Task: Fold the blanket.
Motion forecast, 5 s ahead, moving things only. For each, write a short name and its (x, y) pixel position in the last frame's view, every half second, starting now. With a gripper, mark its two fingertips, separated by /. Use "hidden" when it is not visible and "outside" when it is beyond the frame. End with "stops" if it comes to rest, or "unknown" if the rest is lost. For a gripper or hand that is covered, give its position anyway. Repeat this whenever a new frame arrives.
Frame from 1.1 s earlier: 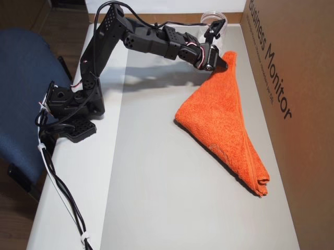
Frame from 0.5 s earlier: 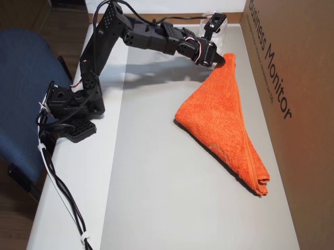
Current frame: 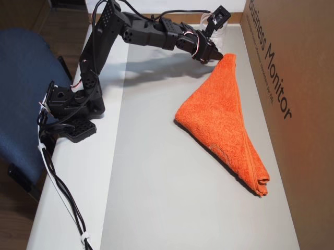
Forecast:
black robot gripper: (223, 56)/(222, 59) (220, 54)/(219, 56) (223, 41)/(222, 43) (227, 35)/(225, 38) (226, 41)/(224, 44) (215, 48)/(213, 51) (198, 54)/(195, 57) (180, 60)/(177, 63) (167, 66)/(164, 69) (157, 76)/(155, 79) (151, 89)/(149, 92)

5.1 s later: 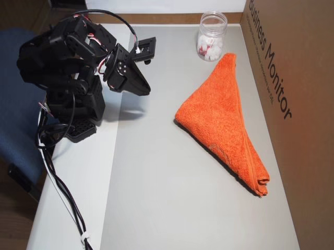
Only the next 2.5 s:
black robot gripper: (150, 92)/(148, 94) (149, 101)/(147, 104) (151, 108)/(148, 111) (146, 114)/(143, 116) (141, 117)/(138, 119) (137, 119)/(134, 121)

